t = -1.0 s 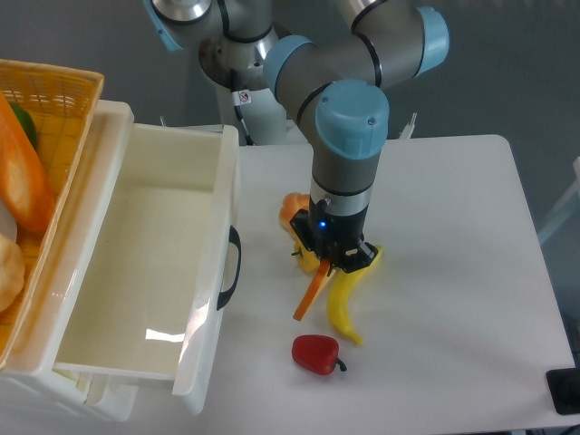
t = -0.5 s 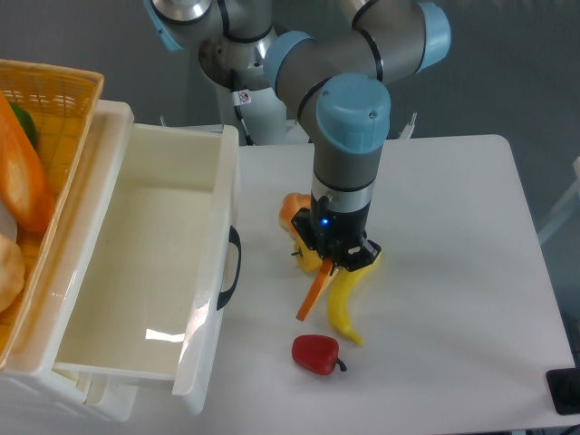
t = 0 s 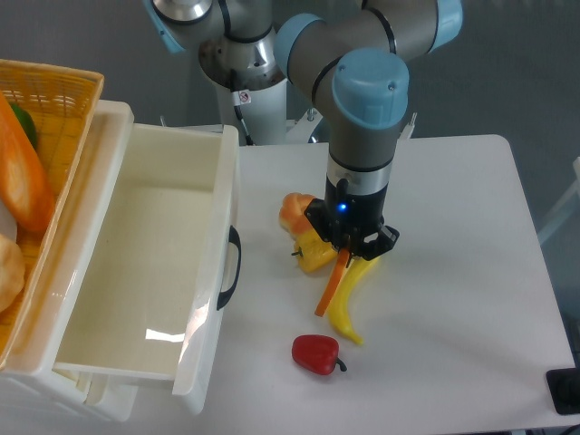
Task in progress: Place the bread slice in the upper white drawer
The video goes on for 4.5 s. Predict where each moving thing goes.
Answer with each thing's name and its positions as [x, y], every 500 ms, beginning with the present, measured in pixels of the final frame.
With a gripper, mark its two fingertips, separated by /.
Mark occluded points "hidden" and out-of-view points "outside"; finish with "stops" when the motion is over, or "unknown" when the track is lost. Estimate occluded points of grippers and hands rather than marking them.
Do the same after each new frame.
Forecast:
bread slice: [333, 282] [339, 262] [311, 227] [257, 200] [210, 190] [172, 205] [159, 239] [142, 276] stops
gripper: [349, 260]/[347, 260] [350, 242]/[349, 241] [315, 210]/[313, 210] [264, 170]/[262, 170] [209, 169]/[207, 168] [181, 192]/[172, 189] [190, 206]/[158, 195] [194, 210]/[155, 196] [265, 223]/[220, 213] [339, 252]/[287, 242]

